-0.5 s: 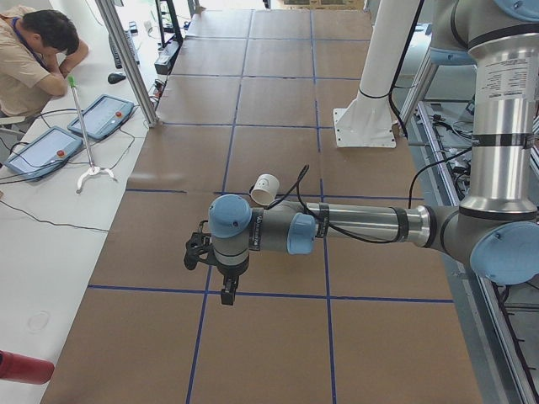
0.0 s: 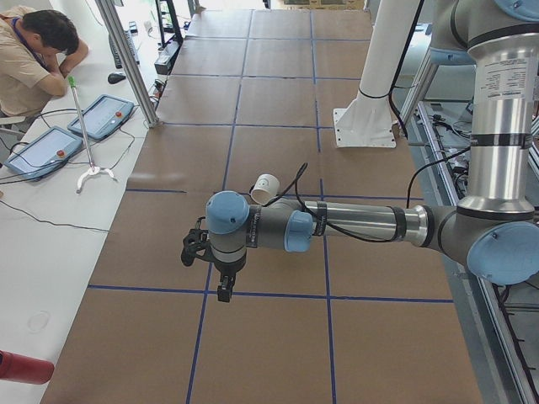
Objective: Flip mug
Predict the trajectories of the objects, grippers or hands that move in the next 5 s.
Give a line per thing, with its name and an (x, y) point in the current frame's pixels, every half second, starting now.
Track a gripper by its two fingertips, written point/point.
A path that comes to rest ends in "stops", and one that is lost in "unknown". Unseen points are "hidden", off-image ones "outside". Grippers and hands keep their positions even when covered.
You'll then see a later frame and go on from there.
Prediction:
robot gripper: (223, 301)/(225, 297) (230, 280)/(231, 275) (236, 258)/(238, 252) (242, 237)/(244, 230) (255, 221)/(257, 213) (261, 205)/(263, 195) (265, 191)/(267, 180) (268, 182)/(270, 172) (271, 172)/(272, 165) (267, 160)/(268, 155) (261, 148)/(262, 144)

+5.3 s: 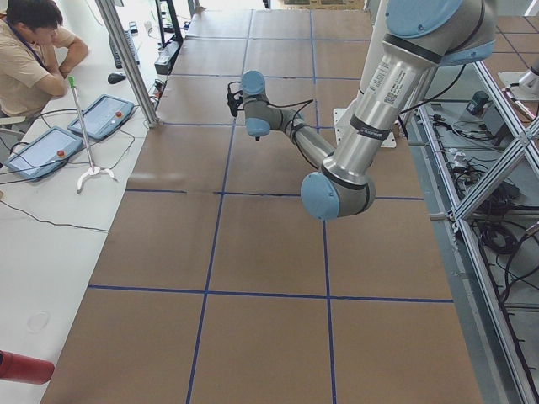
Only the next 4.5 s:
robot gripper: (257, 140)/(258, 136) (261, 130)/(261, 126) (265, 120)/(265, 117) (260, 115)/(260, 111) (246, 128)/(247, 123) (223, 213)/(226, 208) (208, 280)/(211, 276) (215, 295)/(219, 291) (219, 302)/(223, 298) (221, 305)/(226, 300)

